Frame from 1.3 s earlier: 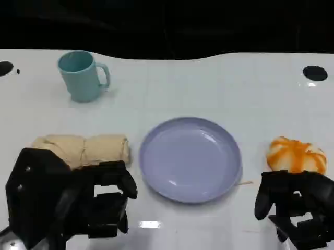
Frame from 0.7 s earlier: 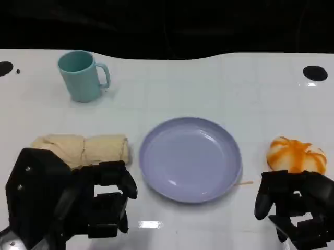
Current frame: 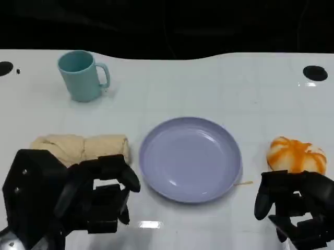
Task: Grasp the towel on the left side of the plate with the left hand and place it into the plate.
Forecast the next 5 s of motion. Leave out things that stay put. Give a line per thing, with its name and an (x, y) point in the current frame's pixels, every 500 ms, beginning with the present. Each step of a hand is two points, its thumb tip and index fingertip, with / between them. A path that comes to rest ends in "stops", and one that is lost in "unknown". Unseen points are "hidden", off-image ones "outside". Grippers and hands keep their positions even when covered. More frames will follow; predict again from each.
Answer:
rolled beige towel: (80, 152) (80, 152) (80, 152) (80, 152) (79, 153) (80, 145) (105, 129) (150, 134) (173, 148) (175, 157) (176, 164)
left black robot hand: (128, 189)/(138, 191) (128, 192)/(141, 151) (98, 174)/(112, 109) (89, 171)/(102, 122) (81, 170)/(96, 135) (86, 162)/(97, 131) (116, 148)/(121, 113) (157, 152)/(167, 119) (172, 163)/(186, 128) (170, 165)/(180, 121) (160, 168)/(171, 130)

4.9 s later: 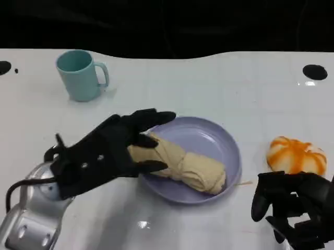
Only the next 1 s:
left black robot hand: (168, 166)/(176, 115) (133, 178)/(152, 179) (121, 190)/(130, 192)

